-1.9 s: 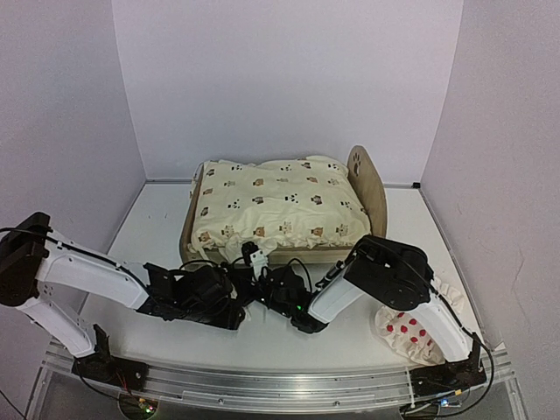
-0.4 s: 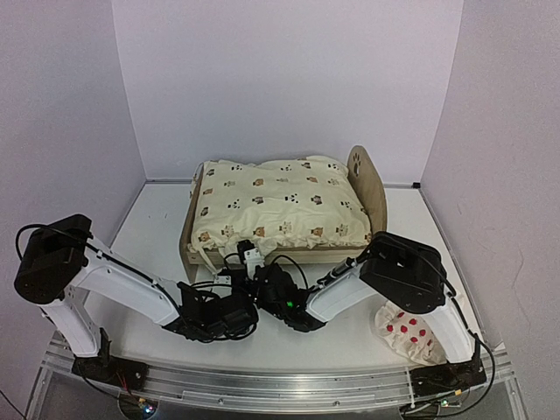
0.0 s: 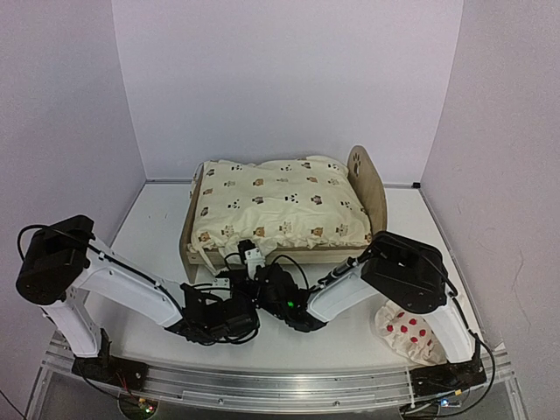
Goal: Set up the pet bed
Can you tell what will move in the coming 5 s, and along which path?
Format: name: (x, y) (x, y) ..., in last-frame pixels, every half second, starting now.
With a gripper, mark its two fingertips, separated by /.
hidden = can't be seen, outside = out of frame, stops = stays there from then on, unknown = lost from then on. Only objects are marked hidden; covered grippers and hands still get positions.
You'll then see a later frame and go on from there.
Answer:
robot's left gripper: (226, 317)/(239, 317) (200, 313)/(225, 312) (181, 321)/(206, 321) (184, 322)/(205, 324) (190, 321)/(204, 323) (197, 320)/(197, 320) (187, 316)/(187, 316) (175, 285)/(175, 285) (156, 238)/(156, 238) (145, 241)/(155, 239) (141, 206)/(165, 201)
robot's right gripper: (229, 273)/(229, 273) (198, 273)/(198, 273) (188, 283)/(188, 283) (191, 284)/(191, 284) (192, 283)/(192, 283) (204, 285)/(204, 285) (224, 290)/(224, 290) (251, 282)/(251, 282) (260, 275)/(260, 275) (267, 286)/(279, 282) (287, 247)/(316, 236)

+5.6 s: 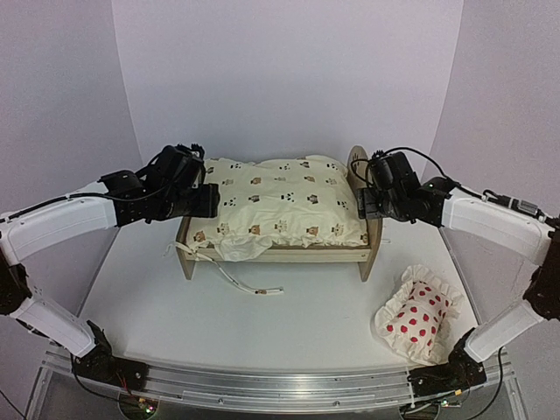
wooden pet bed frame: (281, 217) (273, 217) (221, 227) (206, 237) (208, 240) (213, 241) stops
cream bear-print cushion with ties: (276, 205) (267, 205) (215, 219) (200, 229) (202, 233) (207, 234) (207, 234) (201, 230) (195, 228) stops
robot's left gripper: (193, 198)/(218, 199) (193, 209)/(217, 213) (191, 208)/(213, 212) (213, 215)/(232, 222) (270, 234)/(288, 250) (285, 240)/(301, 256) (291, 252)/(291, 252) (274, 211)/(274, 211) (248, 200)/(248, 200) stops
robot's right gripper: (362, 201)/(391, 198) (360, 210)/(364, 210) (305, 216)/(309, 216) (280, 233)/(300, 228) (319, 232)/(349, 223) (345, 235)/(375, 227) (346, 237)/(375, 228) (314, 248)/(330, 234) (283, 240)/(290, 231) (279, 235)/(283, 230) (281, 230)/(281, 230)

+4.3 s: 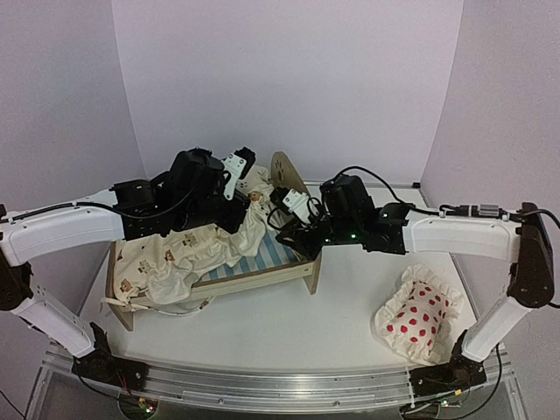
cream bear-print cushion with ties: (194, 228) (194, 228) (194, 228) (197, 230) (200, 231) (201, 231) (202, 232) (202, 231) (202, 232) (204, 233) (207, 233)
robot's left gripper: (246, 201)/(246, 201) (246, 202)/(246, 202) (246, 202)/(246, 202) (255, 208)/(255, 208) (267, 213)/(267, 213) (273, 217)/(273, 217) (273, 215)/(273, 215) (270, 212)/(270, 212) (271, 213)/(271, 213) (275, 219)/(275, 219) (282, 230)/(286, 233)
robot's right gripper: (277, 239)/(283, 231) (281, 232)/(282, 231) (281, 228)/(281, 228) (303, 223)/(303, 223) (311, 236)/(311, 236) (316, 247)/(321, 245) (288, 284)/(301, 270) (269, 282)/(278, 270) (288, 270)/(281, 260) (307, 267)/(316, 248) (315, 257)/(336, 244)

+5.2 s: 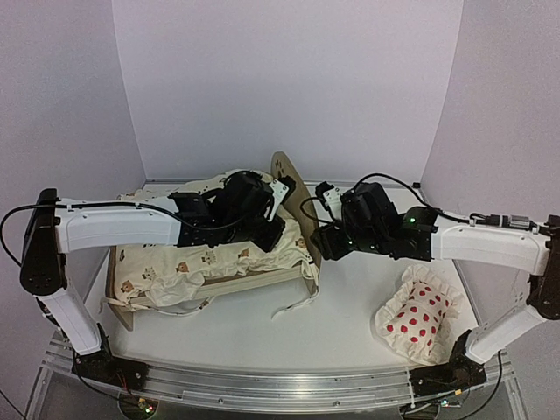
robot's left gripper: (277, 224)/(281, 226) (271, 222)/(290, 241) (245, 260)/(261, 288) (283, 242)/(297, 269) (301, 237)/(313, 261) (304, 250)/(304, 251) (303, 219)/(303, 219) (294, 211)/(294, 211) (298, 235)/(298, 235) (292, 242)/(300, 253) (282, 243)/(301, 276)
robot's right gripper: (311, 239)/(332, 229) (303, 232)/(317, 225) (309, 221)/(315, 219) (302, 223)/(324, 214) (340, 225)/(364, 216) (354, 233)/(379, 225) (355, 237)/(379, 229) (354, 238)/(377, 230) (351, 241)/(374, 233) (349, 247)/(372, 239) (350, 246)/(373, 238)

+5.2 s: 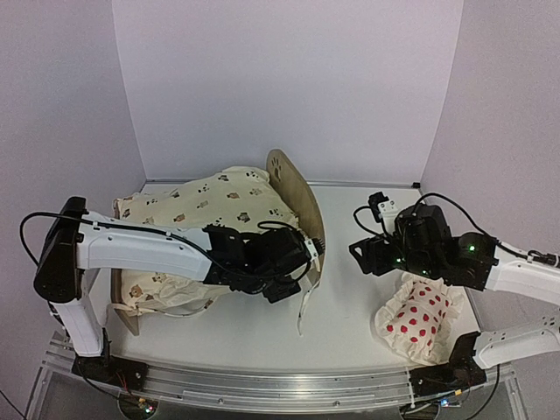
wooden pet bed frame: (215, 241) (215, 241) (215, 241) (217, 240) (220, 238) (225, 236) (227, 234) (225, 231) (223, 227) stops
cream bear-print cushion with ties: (210, 234) (210, 234) (210, 234) (211, 234) (215, 232) (221, 229) (224, 227) (222, 223) (219, 218) stops
robot's left gripper: (272, 247)/(289, 282) (262, 254)/(274, 289) (256, 259)/(264, 289) (258, 262)/(261, 277) (266, 256)/(269, 273) (272, 249)/(275, 266) (273, 246)/(276, 263) (270, 241)/(273, 258) (267, 235)/(270, 253) (265, 229)/(270, 247) (265, 229)/(270, 246)
robot's right gripper: (351, 249)/(374, 241) (350, 254)/(373, 246) (349, 256)/(373, 247) (349, 260)/(372, 252) (342, 273)/(364, 265) (304, 292)/(318, 286) (300, 282)/(316, 279) (293, 265)/(310, 265) (293, 253)/(311, 255) (297, 249)/(306, 250) (304, 255)/(304, 255)

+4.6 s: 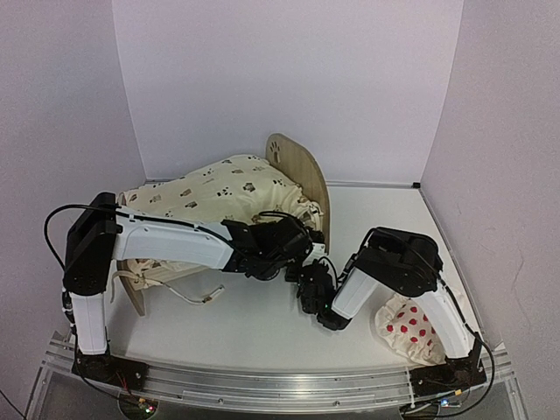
wooden pet bed frame: (220, 225) (221, 226) (222, 227) (221, 231) (218, 234) (215, 235) stops
cream bear-print cushion with ties: (217, 215) (218, 216) (218, 217) (217, 222) (214, 226) (210, 228) stops
robot's left gripper: (265, 229)/(269, 246) (266, 230)/(270, 247) (265, 232)/(270, 249) (263, 241)/(268, 258) (259, 250)/(264, 266) (254, 253)/(258, 269) (249, 253)/(263, 281) (266, 267)/(286, 295) (293, 289)/(312, 313) (301, 295)/(319, 317) (305, 295)/(320, 311)
robot's right gripper: (300, 248)/(304, 248) (304, 258)/(304, 258) (305, 270)/(305, 270) (311, 277)/(311, 277) (319, 289)/(319, 289) (311, 310)/(311, 310) (314, 308)/(314, 308) (330, 299)/(330, 299) (335, 301)/(335, 301) (341, 302)/(341, 302) (341, 301)/(341, 301)

